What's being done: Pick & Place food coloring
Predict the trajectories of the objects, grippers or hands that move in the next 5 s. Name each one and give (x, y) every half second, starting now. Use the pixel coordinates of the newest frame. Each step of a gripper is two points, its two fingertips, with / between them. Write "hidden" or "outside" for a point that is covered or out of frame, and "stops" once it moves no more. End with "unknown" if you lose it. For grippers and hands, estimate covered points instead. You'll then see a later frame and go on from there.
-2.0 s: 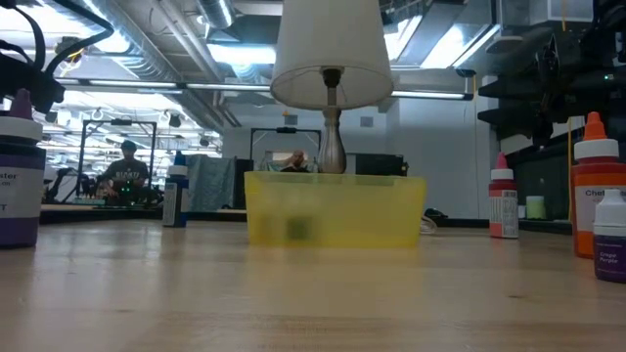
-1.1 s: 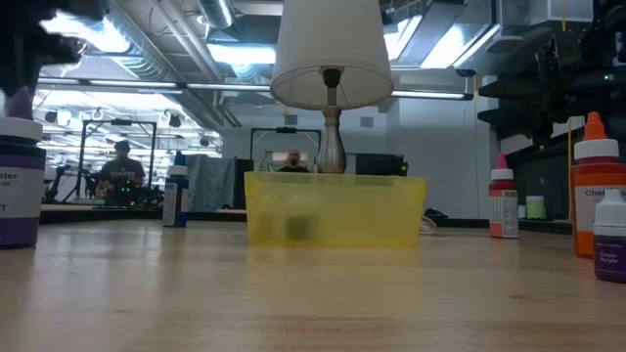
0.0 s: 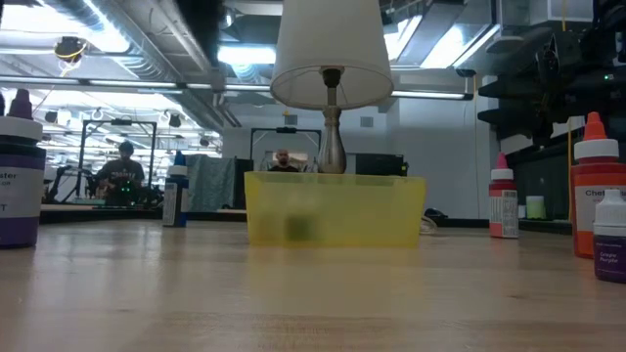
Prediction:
small pale food coloring bottle: (216, 73) (303, 114) (330, 173) (342, 202) (343, 210) (341, 219) (339, 225) stops
robot's left gripper: (219, 68)/(219, 66) (303, 106)/(305, 105) (334, 168)/(336, 168) (347, 193)/(350, 194) (344, 194)/(348, 195) (342, 183)/(347, 183) (327, 137)/(334, 136) (309, 80)/(306, 58) (201, 32)/outside (21, 35)/outside (6, 123)/outside

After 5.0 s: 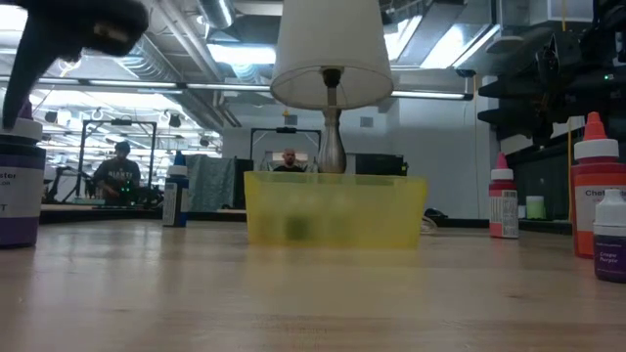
small red food coloring bottle: hidden hidden hidden hidden hidden hidden hidden hidden (290, 51) (342, 121) (362, 174)
robot's left gripper: (6, 123)/outside outside outside outside outside outside outside outside (307, 51)/(307, 46) (348, 118)/(350, 116) (366, 169)/(368, 168)

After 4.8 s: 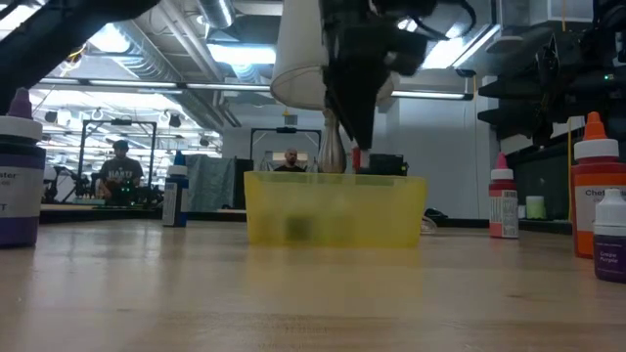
small red food coloring bottle: (360, 154) (364, 204) (377, 215) (373, 222) stops
robot's left gripper: (363, 150)/(365, 148) (365, 196)/(367, 196) (380, 202)/(383, 202) (375, 209)/(379, 208) (366, 206)/(372, 206) (367, 161)/(373, 155) (362, 106)/(370, 94) (305, 90)/(318, 71) (248, 98)/(259, 88) (197, 116)/(206, 115) (182, 142)/(200, 143)

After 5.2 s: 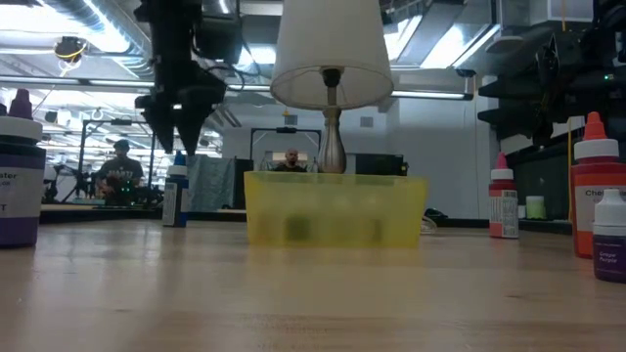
blue food coloring bottle: (176, 191) (176, 191) (176, 191) (176, 191) (176, 191) (179, 153) (187, 110) (239, 113) (268, 139) (280, 154) (292, 169)
robot's left gripper: (171, 154)/(191, 156) (170, 169)/(192, 170) (174, 173)/(192, 174) (176, 173)/(188, 174) (177, 173)/(184, 174) (181, 136)/(186, 135) (192, 93)/(193, 88) (241, 94)/(243, 90) (272, 114)/(275, 110) (298, 121)/(302, 117) (299, 140)/(303, 137)

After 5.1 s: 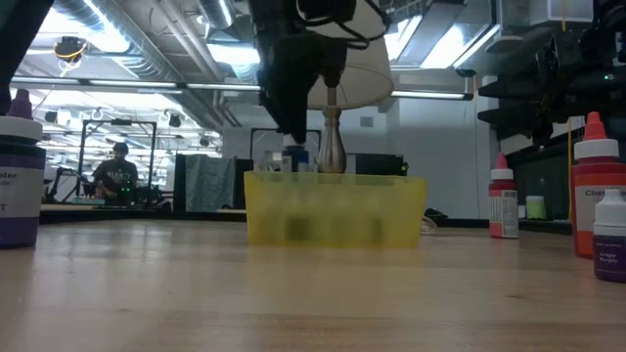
blue food coloring bottle: (294, 172) (299, 189) stops
large purple food coloring bottle: (17, 171) (17, 171) (17, 171) (17, 171) (17, 171) (17, 171) (17, 171) (17, 171) (20, 166) (53, 149) (126, 116)
robot's left gripper: (299, 146)/(303, 144) (304, 166)/(307, 166) (301, 164)/(307, 164) (274, 129)/(284, 123) (200, 111)/(193, 86) (97, 128)/(85, 104) (49, 157)/(55, 146) (22, 171)/(31, 161) (16, 175)/(25, 168) (55, 150)/(58, 144) (137, 114)/(134, 104)

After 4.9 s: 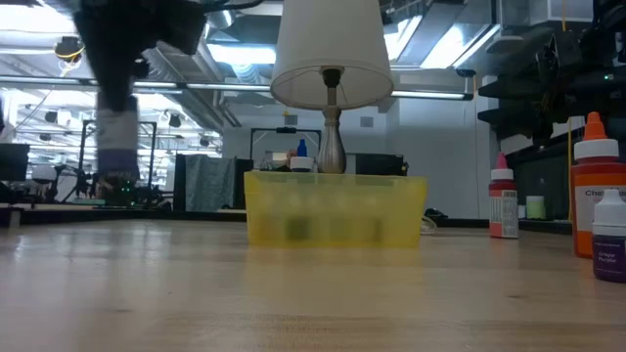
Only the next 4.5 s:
blue food coloring bottle: (301, 191) (301, 191) (301, 191) (301, 191) (301, 191) (302, 191) (314, 191) stops
large purple food coloring bottle: (117, 120) (161, 101) (219, 111) (264, 131) (274, 140) (275, 162) (283, 172) (275, 187) stops
robot's left gripper: (122, 121)/(120, 113) (166, 106)/(160, 97) (221, 118)/(218, 112) (265, 132)/(265, 127) (274, 139)/(274, 135) (275, 156)/(274, 153) (281, 168)/(281, 166) (276, 180)/(276, 177) (276, 181)/(276, 177) (277, 163)/(279, 159)

